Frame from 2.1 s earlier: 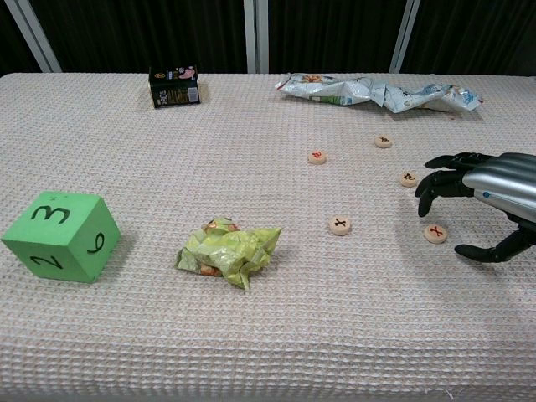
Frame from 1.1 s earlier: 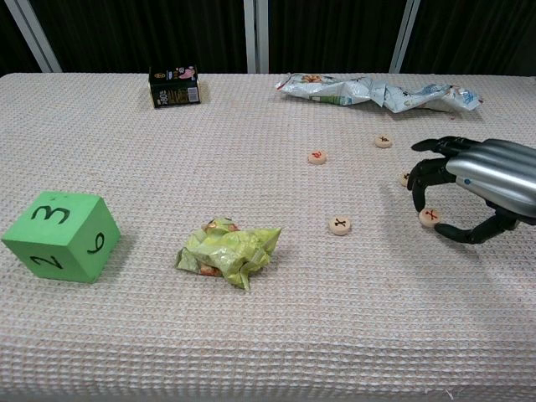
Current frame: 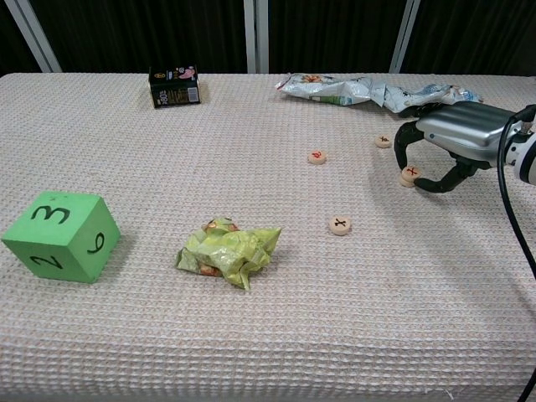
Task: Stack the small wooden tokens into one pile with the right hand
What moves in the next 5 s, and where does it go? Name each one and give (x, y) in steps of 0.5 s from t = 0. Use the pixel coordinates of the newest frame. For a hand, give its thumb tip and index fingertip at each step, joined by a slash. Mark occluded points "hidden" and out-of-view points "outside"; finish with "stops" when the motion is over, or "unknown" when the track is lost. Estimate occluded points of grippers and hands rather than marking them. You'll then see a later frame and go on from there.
wooden token with black cross mark: (340, 225) (340, 225) (340, 225) (340, 225) (340, 225) (340, 225) (340, 225) (340, 225) (359, 202) (402, 158) (417, 166)
right five-fingered robot hand: (416, 182)/(404, 168) (416, 182)/(404, 168) (416, 182)/(402, 167) (420, 180)/(400, 162) (427, 184)/(406, 165) (419, 184)/(397, 165) (383, 202)/(358, 185) (349, 233)/(326, 219) (367, 209)/(349, 196) (409, 166)/(394, 151) (424, 173)/(409, 159)

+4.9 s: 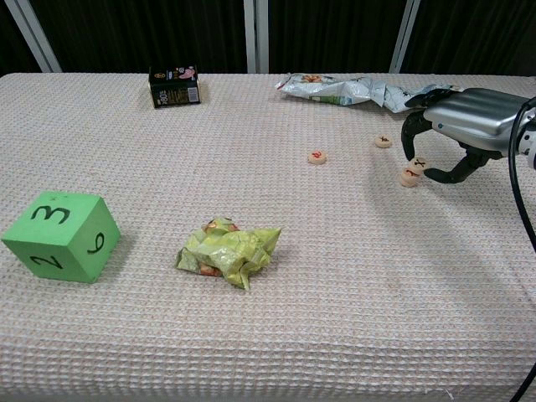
wooden token with red character: (317, 157) (317, 157) (317, 157) (317, 157) (317, 157) (317, 157) (317, 157) (321, 150) (367, 145) (425, 156) (417, 164)
right five-fingered robot hand: (425, 173)/(410, 158) (419, 176)/(404, 162) (418, 177)/(403, 162) (418, 178)/(400, 162) (420, 179)/(393, 149) (358, 148)/(333, 124) (327, 163)/(309, 146) (327, 159)/(315, 145) (371, 155)/(359, 140) (429, 166)/(415, 151) (423, 173)/(408, 159)

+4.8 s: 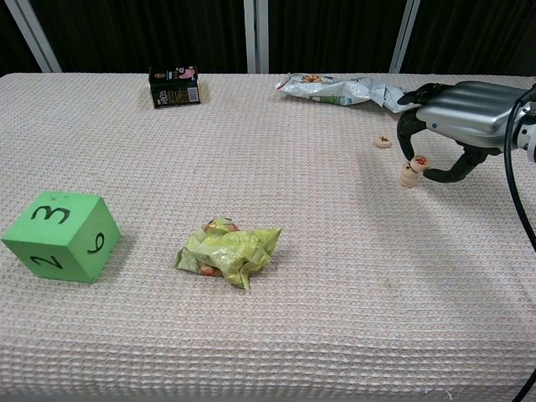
wooden token with black character: (383, 142) (383, 142) (383, 142) (383, 142) (383, 142) (383, 142) (383, 142) (387, 132) (417, 132) (431, 150) (421, 159)
right five-fingered robot hand: (425, 173)/(411, 158) (419, 173)/(404, 159) (421, 174)/(402, 159) (427, 169)/(405, 152) (437, 138)/(415, 117) (412, 135)/(394, 117) (391, 146)/(378, 132) (392, 139)/(381, 125) (423, 141)/(410, 126) (438, 159)/(422, 144) (427, 167)/(412, 153)

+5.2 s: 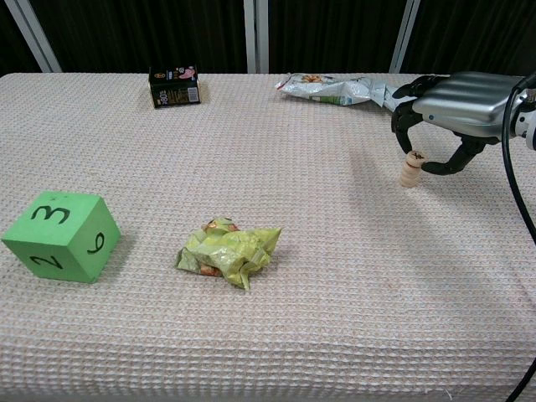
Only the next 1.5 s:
right five-fingered robot hand: (423, 167)/(408, 152) (421, 167)/(406, 153) (444, 157)/(420, 135) (513, 120)/(477, 71)

